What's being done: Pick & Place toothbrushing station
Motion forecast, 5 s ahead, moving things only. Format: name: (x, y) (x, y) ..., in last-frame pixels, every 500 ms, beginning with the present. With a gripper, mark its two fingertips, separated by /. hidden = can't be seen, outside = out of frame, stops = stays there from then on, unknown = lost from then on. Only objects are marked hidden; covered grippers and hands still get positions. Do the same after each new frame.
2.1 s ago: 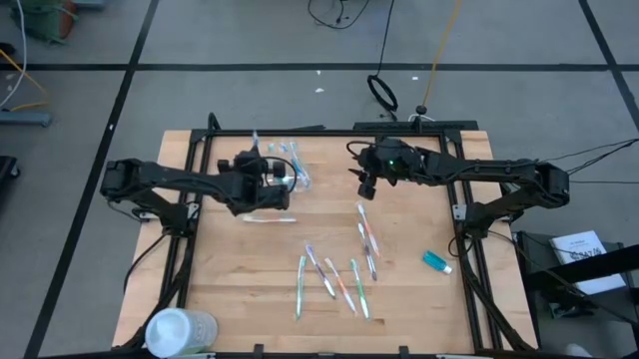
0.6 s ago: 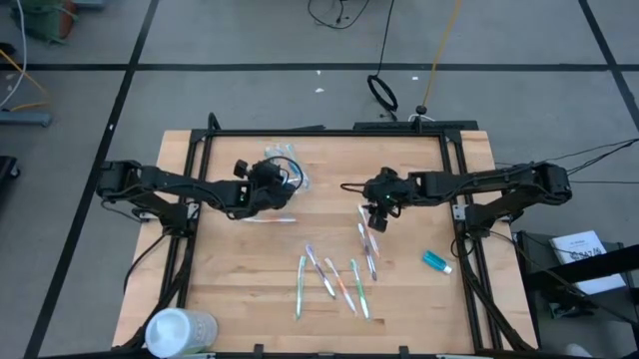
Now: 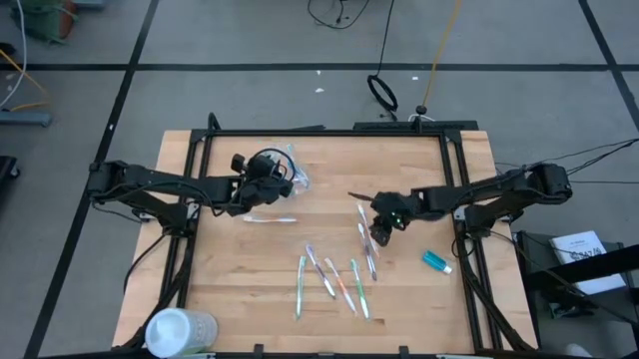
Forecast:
purple and white toothbrush: (367, 251) (367, 251) (367, 251) (356, 241) (335, 205) (317, 164) (302, 153) (300, 163) stops
robot's left gripper: (272, 156)/(281, 161) (272, 157)/(281, 161) (273, 157)/(282, 162) (273, 157)/(282, 162) (273, 156)/(281, 161) (271, 147)/(280, 152) (265, 143)/(274, 147) (264, 147)/(273, 151) (264, 152)/(273, 157) (283, 178)/(291, 185) (287, 196)/(294, 202)
robot's right gripper: (368, 227)/(373, 220) (363, 238)/(366, 233) (358, 240)/(362, 235) (348, 238)/(348, 237) (335, 177)/(336, 176) (316, 153)/(316, 152) (297, 146)/(298, 146) (297, 158)/(298, 157) (296, 163)/(299, 157) (324, 171)/(326, 163) (356, 175)/(358, 168)

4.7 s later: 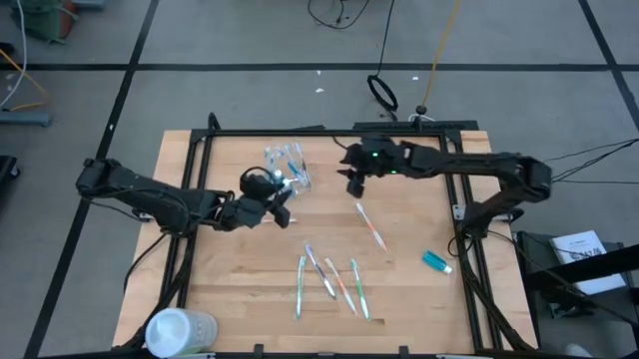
orange and white toothbrush: (270, 220) (270, 220) (270, 220) (270, 220) (270, 220) (269, 220) (268, 220) (267, 221) (265, 224) (262, 230) (261, 231)
robot's left gripper: (286, 185)/(293, 191) (287, 198)/(293, 204) (289, 217)/(296, 220) (260, 226)/(268, 225) (256, 229)/(265, 226) (258, 224)/(266, 220) (250, 224)/(257, 219) (248, 218)/(253, 215) (248, 215)/(248, 215) (250, 228)/(251, 227) (251, 221)/(252, 221)
robot's right gripper: (338, 170)/(340, 162) (359, 170)/(362, 162) (367, 172)/(370, 164) (367, 172)/(370, 164) (367, 172)/(370, 164) (366, 176)/(369, 168) (367, 171)/(370, 163) stops

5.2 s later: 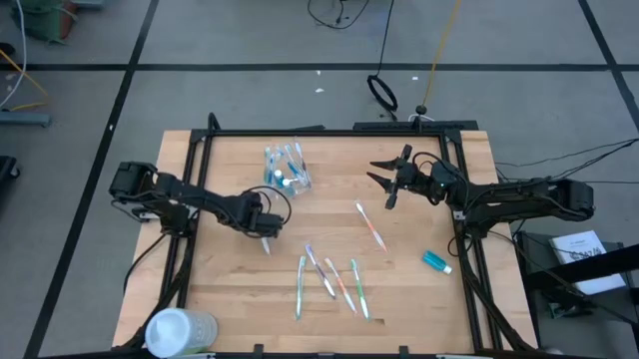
orange and white toothbrush: (262, 229) (261, 227) (256, 228) (254, 214) (254, 186) (258, 159) (268, 168) (272, 170) (276, 172) stops
robot's left gripper: (249, 219)/(253, 220) (246, 217)/(256, 215) (252, 216)/(254, 216) (255, 196)/(256, 196) (259, 163)/(259, 163) (258, 147)/(258, 147) (269, 156)/(269, 156) (273, 163)/(274, 163) (272, 160)/(278, 163) stops
robot's right gripper: (367, 171)/(370, 163) (367, 171)/(370, 163) (367, 171)/(370, 163) (367, 171)/(370, 163) (367, 172)/(370, 164) (366, 175)/(369, 167) (367, 181)/(369, 173) (368, 186)/(371, 179) (366, 194)/(368, 187) (365, 201)/(366, 193) (365, 201)/(366, 194)

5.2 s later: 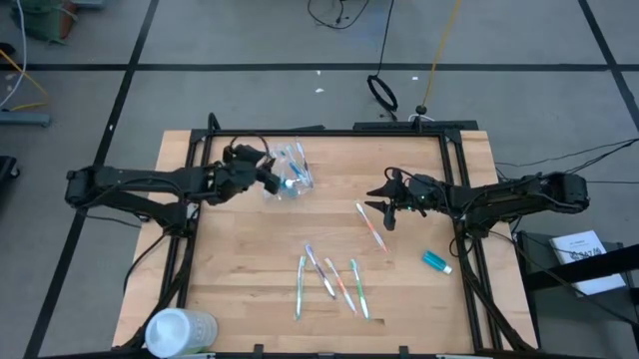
orange and white toothbrush: (371, 227) (371, 227) (371, 227) (371, 227) (371, 227) (370, 227) (349, 201) (328, 175) (313, 168) (303, 165) (303, 163)
robot's right gripper: (365, 201)/(366, 194) (363, 195)/(366, 188) (345, 208)/(346, 199) (363, 214)/(367, 207) (362, 214)/(367, 209) (361, 216)/(366, 211) (360, 215)/(361, 214) (322, 176)/(322, 176) (303, 152)/(303, 152) (304, 165)/(304, 165) (306, 160)/(308, 157)

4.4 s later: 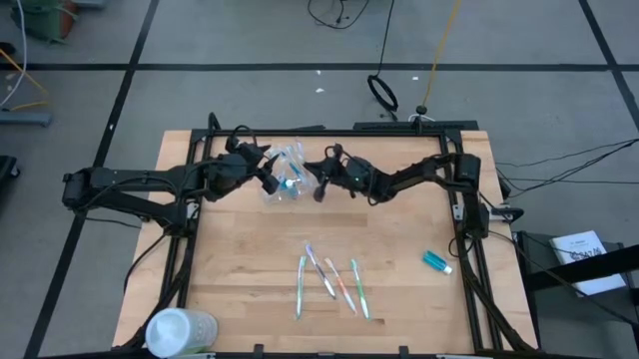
green and white toothbrush: (300, 287) (300, 287) (300, 287) (300, 287) (300, 287) (300, 287) (299, 285) (293, 269) (280, 225) (267, 180) (273, 158)
robot's left gripper: (271, 146)/(279, 154) (272, 154)/(279, 161) (269, 158)/(277, 165) (276, 175)/(283, 181) (309, 233)/(312, 241) (313, 257)/(320, 266) (299, 267)/(308, 272) (298, 266)/(299, 266) (286, 208)/(287, 208) (269, 158)/(270, 158) (270, 154)/(270, 154)
robot's right gripper: (303, 165)/(303, 165) (305, 164)/(306, 162) (304, 166)/(308, 159) (336, 184)/(339, 175) (352, 183)/(355, 173) (353, 190)/(357, 180) (359, 194)/(361, 185) (354, 191)/(355, 181) (353, 190)/(354, 181) (350, 188)/(352, 179) (347, 189)/(350, 179)

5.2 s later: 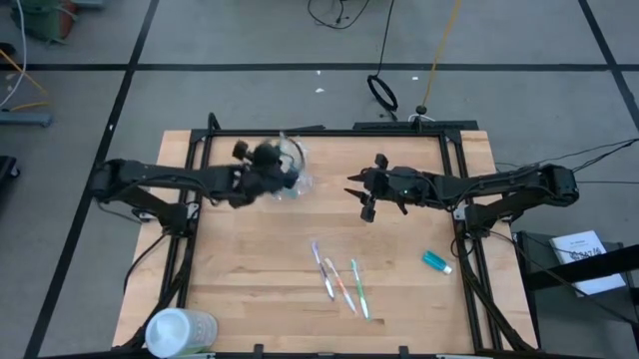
green and white toothbrush: (281, 156) (283, 145) (279, 155) (276, 166) (274, 173) stops
robot's left gripper: (280, 146)/(280, 146) (286, 132)/(286, 132) (278, 150)/(279, 150) (267, 163)/(268, 164) (271, 171)/(273, 172) (274, 179)/(279, 182) (271, 175)/(278, 179) (264, 168)/(276, 174) (264, 159)/(274, 168) (270, 148)/(279, 162) (275, 155)/(282, 168)
robot's right gripper: (345, 188)/(348, 179) (345, 188)/(348, 178) (349, 192)/(352, 183) (349, 192)/(352, 183) (341, 195)/(343, 185) (340, 201)/(341, 192) (341, 206)/(343, 198) (345, 211)/(345, 202) (344, 211)/(345, 203) (328, 239)/(328, 231) (331, 260)/(333, 254)

